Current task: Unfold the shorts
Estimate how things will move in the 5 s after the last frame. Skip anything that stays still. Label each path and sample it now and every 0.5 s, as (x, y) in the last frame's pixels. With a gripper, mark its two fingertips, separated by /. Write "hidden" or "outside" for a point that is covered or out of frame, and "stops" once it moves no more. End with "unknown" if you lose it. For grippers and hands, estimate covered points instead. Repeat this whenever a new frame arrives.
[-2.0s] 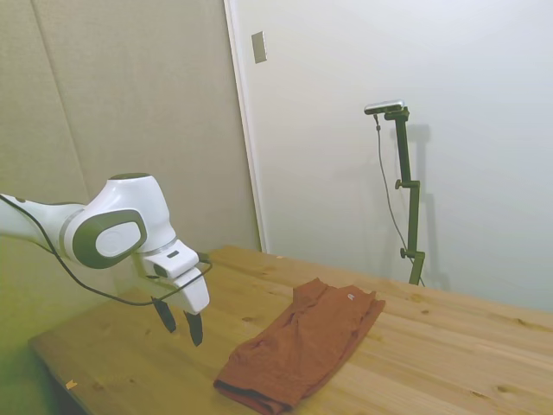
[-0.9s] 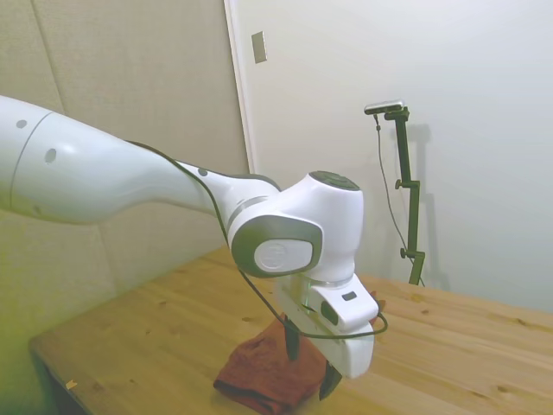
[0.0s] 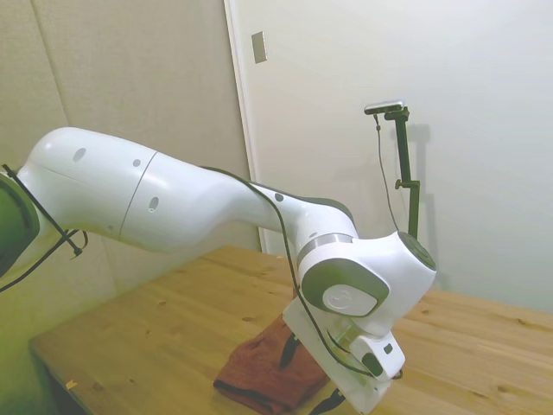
rust-orange shorts: (300, 344) (300, 344) (298, 344) (296, 345) (294, 345) (287, 338) (282, 336) (285, 341) stops
gripper: (314, 408)/(286, 370) (301, 402)/(275, 371) (294, 395)/(279, 377) (288, 387)/(285, 384) (269, 327)/(269, 327) (237, 293)/(237, 293) (206, 302)/(206, 302) (198, 315)/(189, 311) (273, 295)/(256, 286) (317, 284)/(301, 269) (323, 289)/(311, 276)

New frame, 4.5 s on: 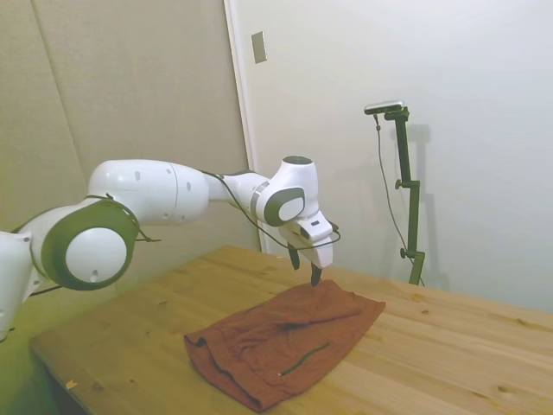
rust-orange shorts: (285, 341) (285, 341) (285, 341) (285, 341) (285, 341) (285, 340) (282, 335) (278, 328) (274, 325) stops
gripper: (317, 284)/(301, 269) (323, 289)/(311, 276) (327, 296)/(316, 284) (326, 293)/(319, 286) (323, 292)/(321, 290) (314, 283)/(314, 283) (287, 267)/(287, 267) (267, 261)/(267, 261) (247, 265)/(247, 265) (245, 267)/(245, 267) (253, 258)/(247, 254)

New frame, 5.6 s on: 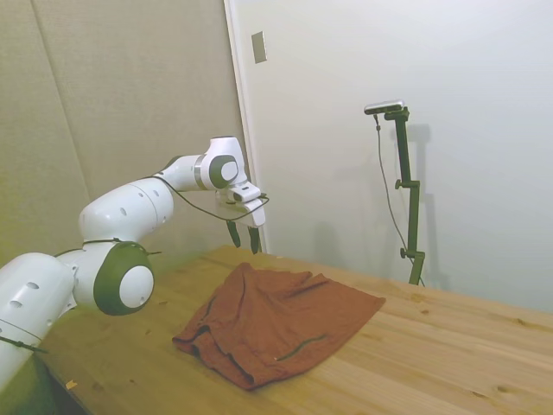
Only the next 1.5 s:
gripper: (255, 251)/(241, 246) (260, 246)/(245, 240) (247, 234)/(230, 230) (234, 205)/(215, 202)

